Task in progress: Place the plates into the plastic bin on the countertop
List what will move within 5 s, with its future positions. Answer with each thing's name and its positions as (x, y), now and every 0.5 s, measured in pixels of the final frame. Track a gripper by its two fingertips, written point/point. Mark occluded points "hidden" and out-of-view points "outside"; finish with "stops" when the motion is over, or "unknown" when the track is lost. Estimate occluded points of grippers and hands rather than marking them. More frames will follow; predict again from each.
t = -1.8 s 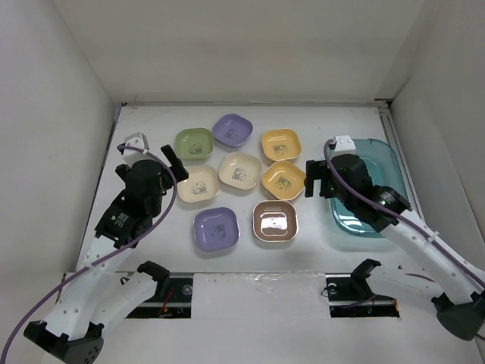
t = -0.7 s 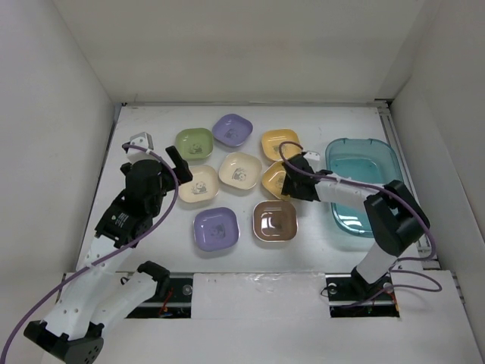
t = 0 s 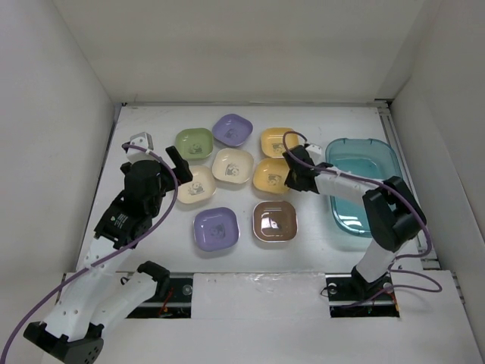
yellow square plate: (274, 176) (308, 165) (354, 167) (359, 181) stops
yellow square plate: (280, 143) (280, 143) (280, 143) (280, 143) (280, 143) (278, 143) (308, 133) (356, 127) (372, 168) (365, 180) (361, 180)
robot's left gripper: (156, 171)/(186, 162) (157, 172)/(186, 162) (162, 172)/(191, 164) (166, 173)/(195, 166) (166, 174)/(196, 166) (167, 173)/(197, 166) (167, 173)/(197, 166) (168, 173)/(198, 167) stops
robot's right gripper: (292, 183)/(292, 183) (318, 163)/(318, 163) (376, 176)/(378, 178) (347, 162)/(362, 169) (281, 150)/(297, 148) (292, 147)/(305, 147) (302, 146)/(302, 146) (375, 150)/(375, 150) (386, 190)/(386, 190) (374, 190)/(380, 198) (336, 144)/(359, 154)

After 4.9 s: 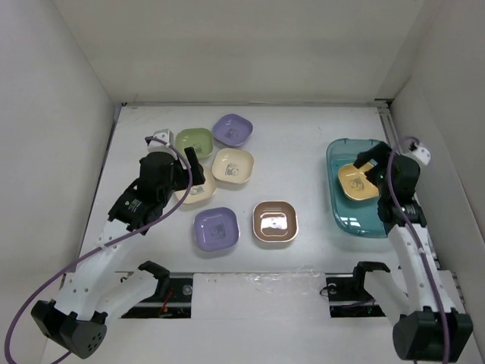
brown square plate: (275, 221) (275, 221) (276, 219) (292, 195) (349, 157) (368, 177) (364, 179) stops
purple square plate: (216, 229) (216, 229) (216, 229) (216, 229) (216, 229) (216, 229) (216, 229) (216, 229) (218, 231) (244, 224) (338, 153)
robot's left gripper: (172, 172)/(201, 167) (168, 172)/(198, 166) (168, 172)/(197, 165) (163, 177)/(192, 168) (162, 179)/(191, 170) (165, 177)/(194, 169) (166, 176)/(195, 168) (159, 176)/(188, 166) (143, 182)/(171, 166) (142, 182)/(170, 166) (148, 180)/(176, 165)
robot's right gripper: (358, 154)/(379, 170) (275, 191)/(297, 182) (292, 222)/(302, 218) (302, 188)/(302, 188) (384, 167)/(384, 167) (389, 184)/(389, 184) (364, 166)/(383, 182) (252, 178)/(274, 168) (225, 229)/(238, 218) (249, 226)/(249, 226) (368, 161)/(368, 161)

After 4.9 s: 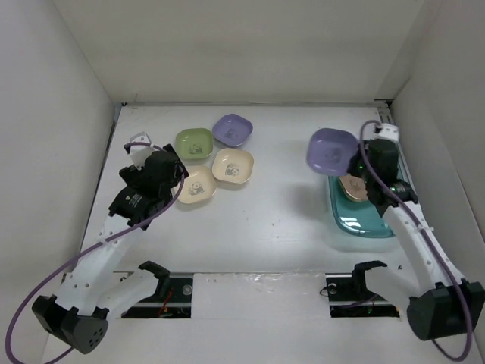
purple square plate: (333, 152) (368, 162) (365, 178) stops
cream square plate: (233, 166) (233, 166) (233, 166) (233, 166) (238, 167) (253, 169) (302, 161) (368, 177) (368, 175) (363, 179) (363, 179)
robot's left gripper: (147, 180)/(175, 165) (153, 177)/(182, 164) (155, 177)/(184, 165) (154, 177)/(183, 165) (154, 177)/(183, 165) (153, 177)/(182, 164) (153, 177)/(182, 164) (153, 177)/(182, 165) (154, 177)/(183, 164) (154, 176)/(182, 164) (160, 188)/(187, 173)
robot's right gripper: (352, 160)/(352, 160) (386, 171)/(386, 171) (365, 162)/(391, 171) (266, 148)/(290, 143) (244, 164)/(265, 161) (273, 166)/(273, 166) (330, 143)/(330, 143) (386, 192)/(386, 192) (386, 188)/(386, 188) (355, 157)/(375, 171) (248, 155)/(269, 147)

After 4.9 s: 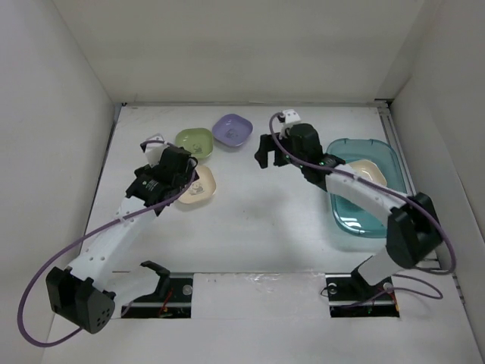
cream square plate: (196, 184) (196, 184) (195, 196) (265, 167) (352, 154) (373, 164) (367, 176) (364, 178) stops
green square plate: (194, 144) (194, 144) (194, 144) (194, 144) (194, 144) (194, 144) (194, 144) (194, 144) (194, 144) (177, 149) (241, 152)
robot's left gripper: (160, 186)/(187, 172) (151, 194)/(175, 175) (143, 186)/(169, 167) (152, 182)/(179, 166) (162, 179)/(190, 167) (162, 179)/(190, 168) (164, 180)/(192, 167) (156, 166)/(175, 149) (172, 162)/(183, 152) (163, 162)/(164, 161) (222, 154)/(223, 154)
robot's right gripper: (255, 155)/(278, 149) (209, 181)/(226, 169) (212, 189)/(212, 189) (283, 166)/(283, 166) (371, 161)/(371, 161) (394, 180)/(394, 180) (374, 162)/(393, 178) (296, 163)/(318, 155) (283, 173)/(302, 160) (270, 180)/(288, 166) (249, 150)/(269, 141)

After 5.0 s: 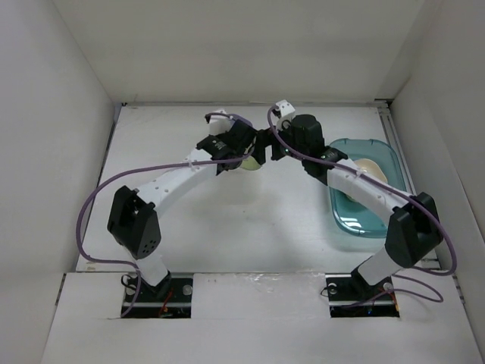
green square plate: (244, 152) (256, 150) (304, 150) (367, 163) (367, 175) (364, 177) stops
purple square plate: (233, 130) (233, 130) (233, 130) (233, 130) (233, 130) (233, 130) (236, 131) (242, 138) (264, 146) (276, 154) (357, 156)
robot's left gripper: (222, 154)/(223, 154) (235, 153)/(236, 153) (229, 147)/(258, 137) (203, 135)/(228, 122) (210, 134)/(234, 125) (209, 134)/(232, 125) (216, 145)/(224, 141) (224, 143)/(225, 143) (245, 142)/(246, 142) (246, 153)/(261, 152) (218, 143)/(248, 139)
robot's right gripper: (249, 150)/(269, 141) (266, 152)/(282, 149) (308, 152)/(308, 152) (393, 171)/(393, 171) (386, 173)/(398, 191) (369, 148)/(392, 160) (360, 151)/(385, 157) (328, 150)/(351, 145) (281, 161)/(299, 149) (289, 147)/(290, 147) (378, 156)/(378, 156)

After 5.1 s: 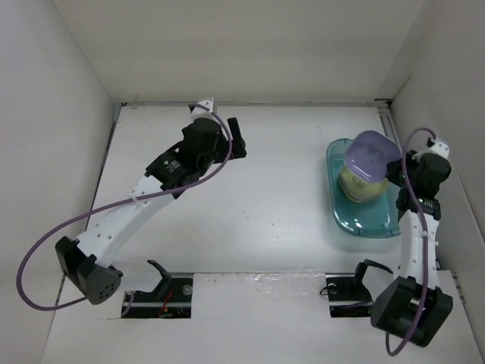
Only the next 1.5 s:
purple square plate: (373, 156) (373, 174) (365, 177) (365, 177)
robot's left gripper: (214, 146)/(244, 142) (202, 162)/(232, 158) (186, 163)/(217, 156) (136, 176)/(166, 166)
robot's right gripper: (389, 163)/(389, 163) (381, 170)/(399, 188) (368, 141)/(399, 142) (394, 191)/(438, 177)

